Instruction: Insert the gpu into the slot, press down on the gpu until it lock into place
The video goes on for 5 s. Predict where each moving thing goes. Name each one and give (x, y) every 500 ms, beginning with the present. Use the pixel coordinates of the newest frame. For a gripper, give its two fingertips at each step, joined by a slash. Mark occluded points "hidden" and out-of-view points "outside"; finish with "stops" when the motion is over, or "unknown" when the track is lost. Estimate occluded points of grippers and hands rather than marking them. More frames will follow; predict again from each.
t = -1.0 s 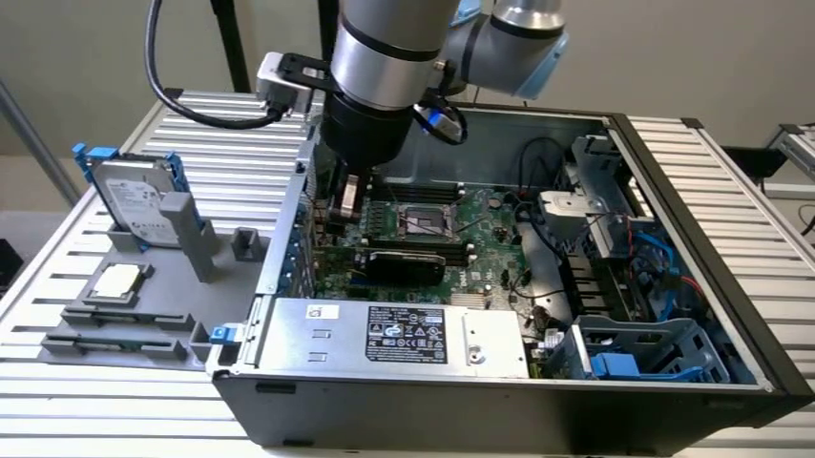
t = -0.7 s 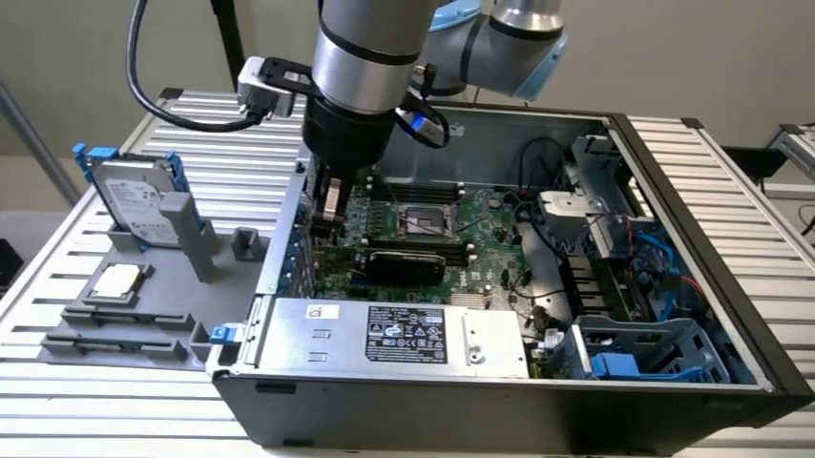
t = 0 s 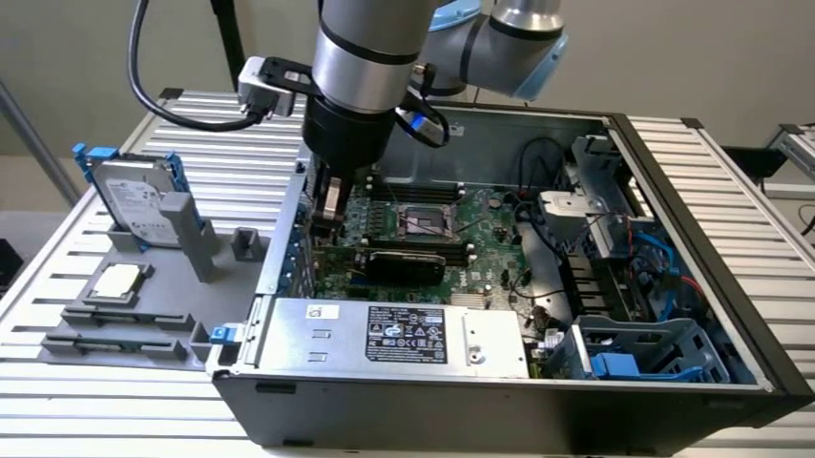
gripper: (322, 228)/(322, 228) (321, 227)/(321, 227) (319, 226)/(319, 227) (319, 226)/(319, 226) (319, 226)/(319, 226) (318, 227)/(318, 227) (319, 227)/(318, 227) (328, 226)/(327, 226) (339, 226)/(339, 227) (354, 228)/(354, 229) (368, 230)/(368, 230)

